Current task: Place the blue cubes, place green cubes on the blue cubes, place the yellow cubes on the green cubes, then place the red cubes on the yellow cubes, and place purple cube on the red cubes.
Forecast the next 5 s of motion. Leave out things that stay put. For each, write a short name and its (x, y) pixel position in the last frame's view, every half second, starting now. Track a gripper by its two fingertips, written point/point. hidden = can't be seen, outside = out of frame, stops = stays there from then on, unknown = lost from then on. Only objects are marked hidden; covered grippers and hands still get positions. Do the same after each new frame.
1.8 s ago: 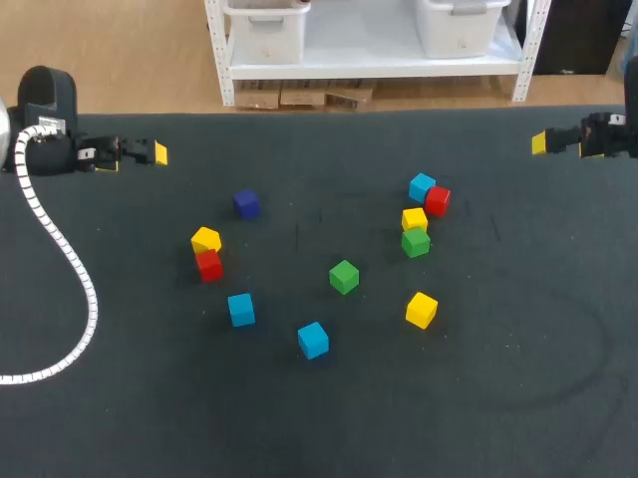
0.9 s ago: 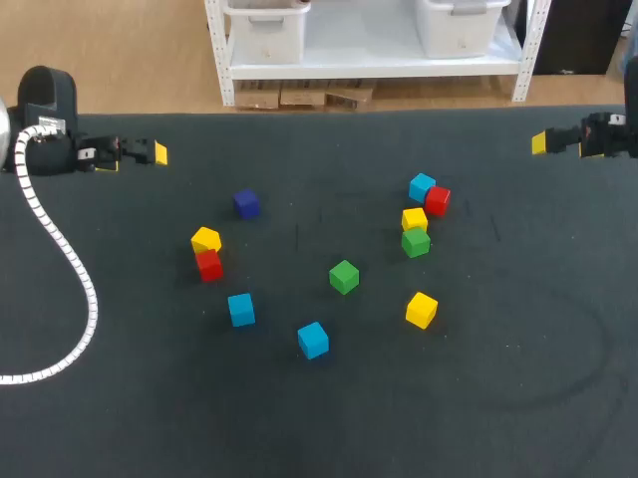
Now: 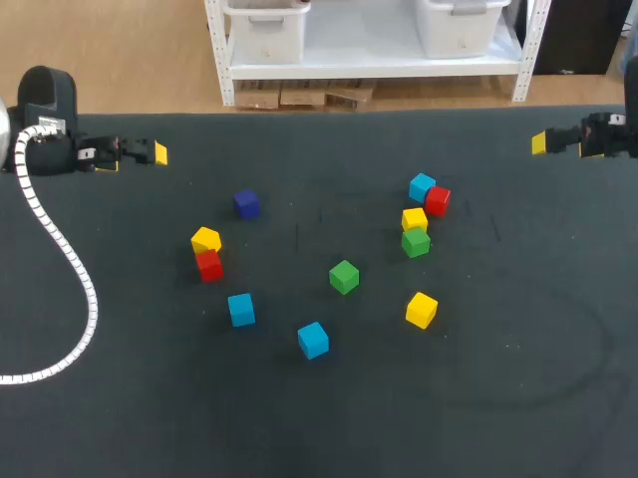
robot's left gripper: (115, 164)/(161, 158) (132, 159)/(175, 172) (154, 162)/(180, 199) (162, 166)/(168, 213) (165, 165)/(170, 212) (216, 199)/(197, 251) (270, 253)/(223, 300) (313, 291)/(252, 323) (337, 306)/(280, 337) (341, 320)/(290, 348) (329, 331)/(310, 341)

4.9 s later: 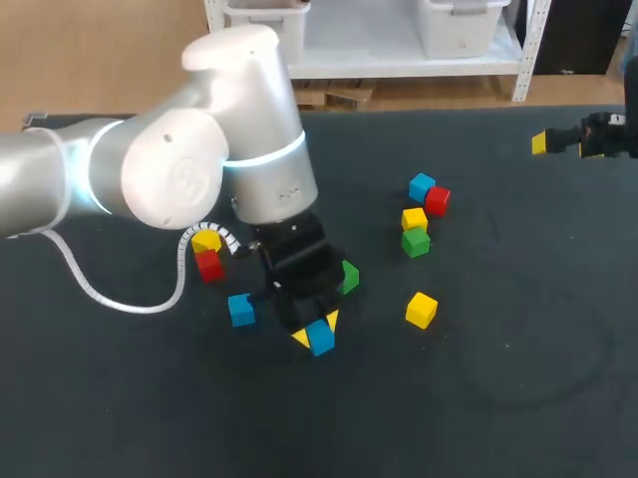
blue cube: (320, 338) (323, 302) (325, 267) (327, 239) stops
robot's left gripper: (329, 331)/(310, 342) (325, 299)/(308, 311) (314, 250)/(305, 264) (325, 230)/(323, 244) (326, 228)/(327, 241) (324, 235)/(325, 248) (321, 235)/(322, 248) (322, 233)/(323, 246) (324, 236)/(324, 249) (324, 234)/(325, 250) (325, 226)/(326, 256)

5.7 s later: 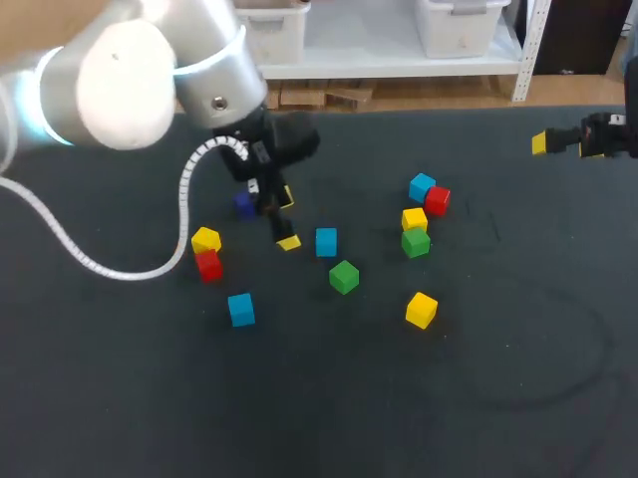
blue cube: (241, 310) (241, 310) (241, 310) (241, 310) (241, 306) (248, 292) (262, 262) (274, 245) (284, 241) (291, 242) (295, 241)
robot's left gripper: (287, 205)/(292, 244) (253, 248)/(261, 291) (234, 278)/(244, 325) (231, 285)/(239, 332) (233, 293)/(238, 321) (242, 285)/(244, 301) (257, 253)/(255, 269) (270, 236)/(267, 251) (281, 233)/(278, 247) (288, 235)/(286, 249) (291, 234)/(290, 248)

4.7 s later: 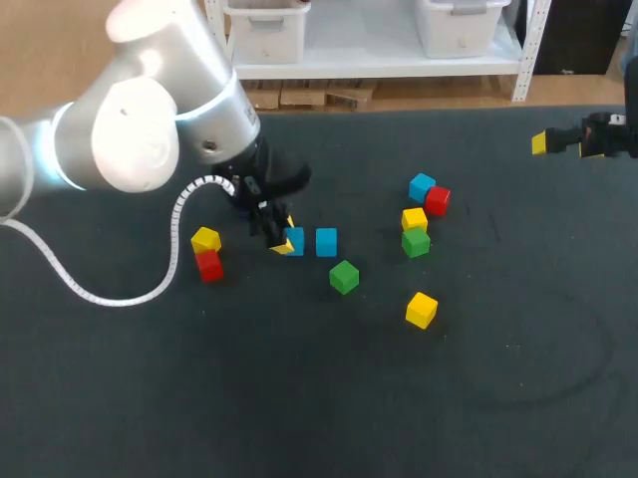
robot's left gripper: (290, 235)/(288, 249) (292, 234)/(291, 247) (292, 236)/(291, 249) (291, 236)/(290, 252) (293, 219)/(290, 258) (272, 187)/(270, 227) (212, 178)/(202, 222) (178, 175)/(162, 220) stops
robot's right gripper: (537, 149)/(582, 152) (537, 149)/(582, 152) (537, 149)/(582, 152) (537, 149)/(582, 152) (537, 149)/(582, 152) (537, 149)/(582, 152) (537, 149)/(582, 152) (537, 149)/(582, 152) (537, 149)/(582, 152) (539, 144)/(583, 134) (533, 144)/(565, 117)

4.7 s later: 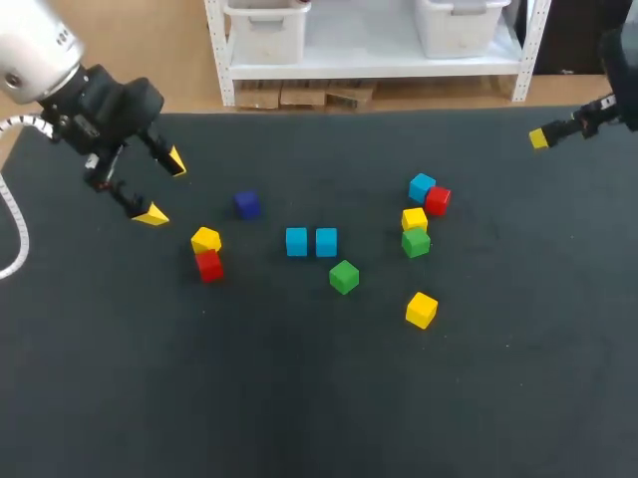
robot's right gripper: (537, 142)/(576, 123) (527, 149)/(553, 119) (505, 166)/(512, 127) (498, 174)/(483, 134) (500, 171)/(478, 137) (499, 171)/(470, 140) (481, 177)/(442, 145) (467, 188)/(425, 155) (460, 187)/(417, 155) (453, 190)/(411, 159) (441, 193)/(399, 162)

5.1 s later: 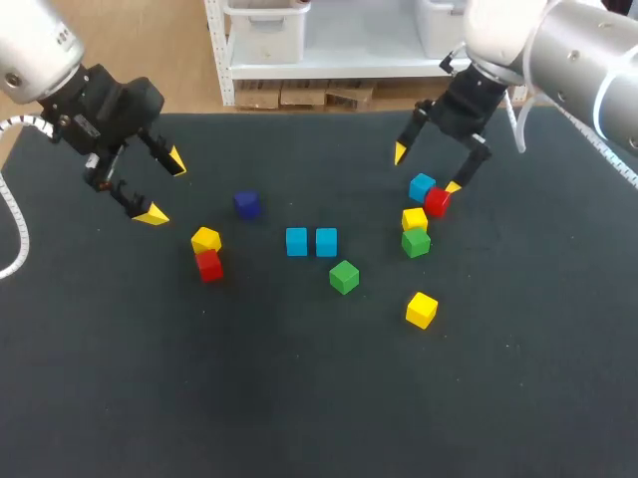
blue cube: (422, 188) (422, 188) (422, 188) (425, 180) (423, 161) (421, 173) (415, 189) (405, 200) (397, 205) (388, 213) (384, 218)
robot's right gripper: (440, 193)/(398, 163) (434, 193)/(401, 170) (429, 193)/(411, 182) (433, 186)/(418, 177) (428, 164)/(414, 154) (423, 171)/(410, 160) (419, 194)/(408, 183) (410, 206)/(403, 193) (399, 210)/(396, 195) (390, 220)/(388, 205) (381, 226)/(379, 211)

